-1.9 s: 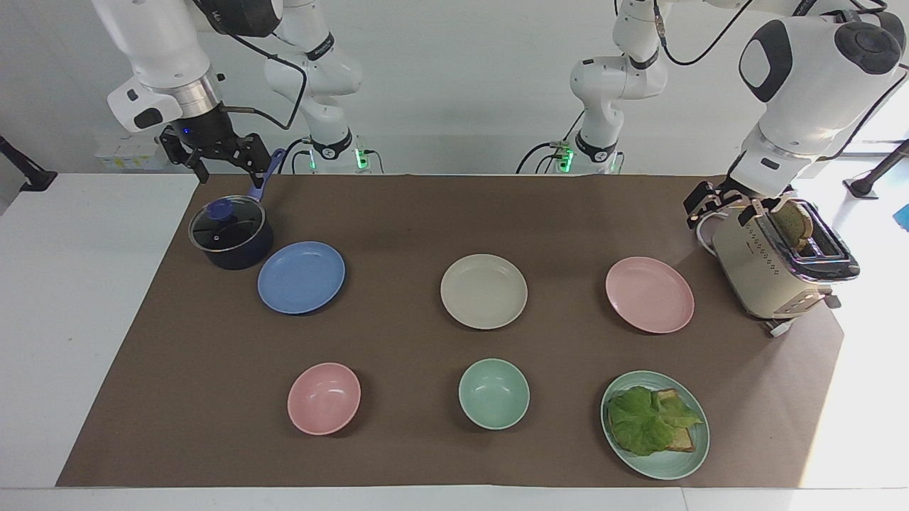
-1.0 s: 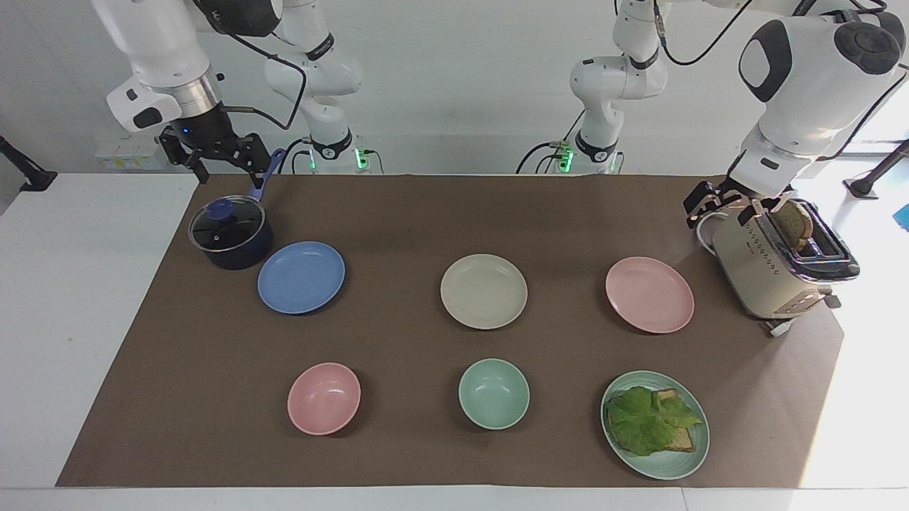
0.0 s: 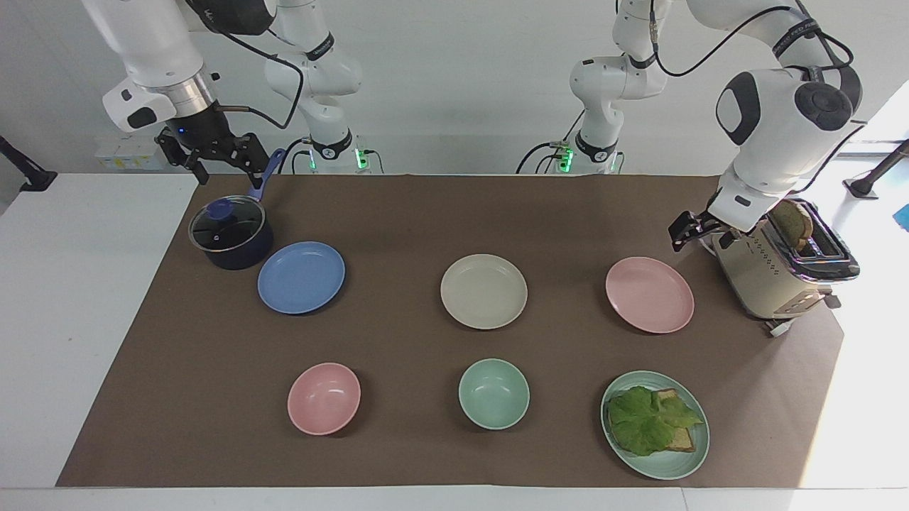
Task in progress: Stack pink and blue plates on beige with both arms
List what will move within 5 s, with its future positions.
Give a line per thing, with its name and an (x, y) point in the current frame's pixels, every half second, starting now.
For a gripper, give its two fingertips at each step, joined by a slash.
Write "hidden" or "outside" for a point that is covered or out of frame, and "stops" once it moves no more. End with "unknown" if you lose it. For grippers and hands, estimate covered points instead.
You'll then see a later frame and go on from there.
pink plate: (649, 294) (649, 294) (649, 294) (649, 294) (646, 293) (611, 278) (530, 275) (490, 287) stops
robot's left gripper: (676, 252)/(718, 249) (672, 276)/(708, 271) (665, 282)/(697, 272) (660, 280)/(686, 270) (669, 271)/(674, 270) (653, 252)/(654, 251) (563, 255)/(565, 254) (519, 267)/(528, 265) (553, 277)/(589, 272) (666, 233)/(709, 232) (683, 202)/(730, 201)
robot's right gripper: (206, 181)/(257, 185) (206, 181)/(257, 185) (206, 181)/(256, 185) (198, 180)/(247, 185) (187, 188)/(238, 193) (187, 214)/(236, 218) (216, 253)/(259, 255) (224, 267)/(262, 267) (242, 281)/(274, 278) (252, 291)/(275, 287) (275, 285)/(278, 285)

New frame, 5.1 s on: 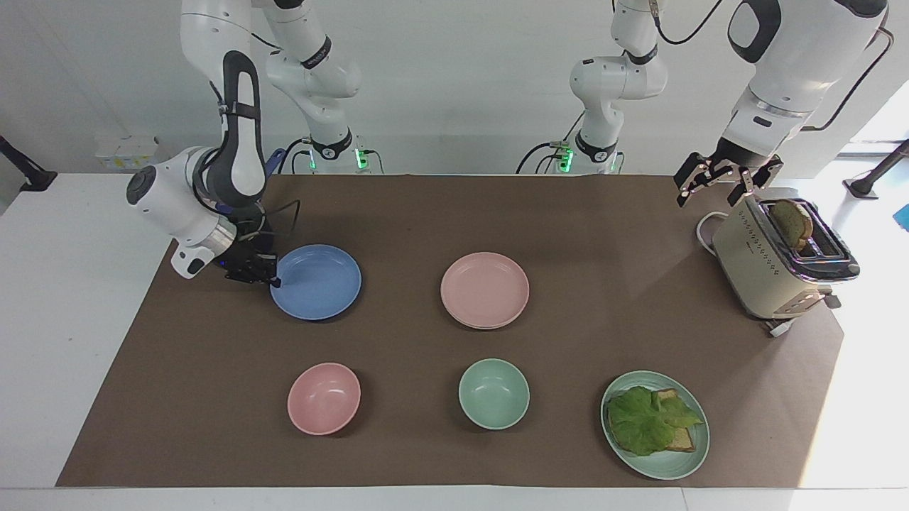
blue plate: (315, 281) (335, 260) (393, 263) (456, 272) (475, 274) (482, 276) (483, 277) (486, 281) stops
robot's right gripper: (275, 286)/(278, 285) (290, 270)/(292, 269) (342, 268)/(344, 268) (415, 277)/(418, 276) (435, 272)/(437, 272) (442, 277)/(445, 276) (442, 277)/(444, 277) (445, 280)/(449, 279) (419, 286)/(450, 282) (340, 277)/(379, 275) (233, 219)/(280, 224)

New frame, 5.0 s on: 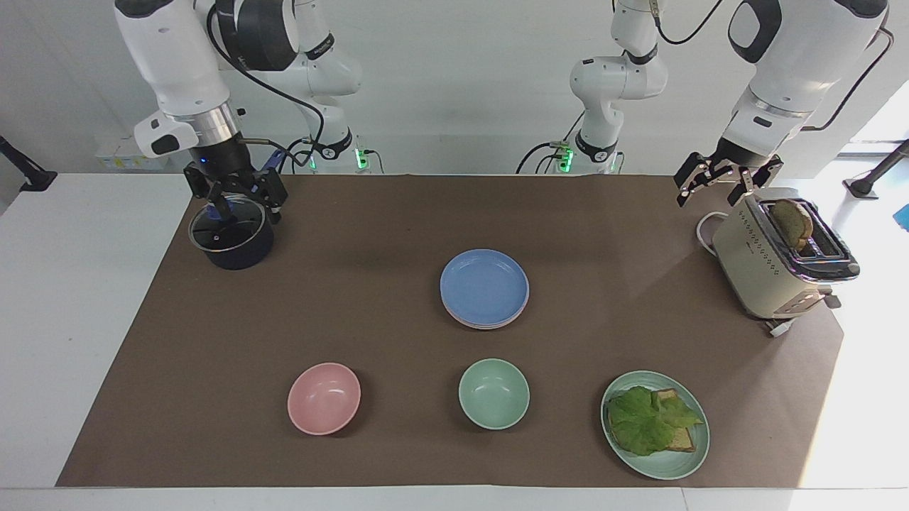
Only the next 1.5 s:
robot's right gripper: (229, 216)/(276, 222) (217, 182)/(266, 189) (218, 181)/(267, 187) (239, 171)/(288, 175)

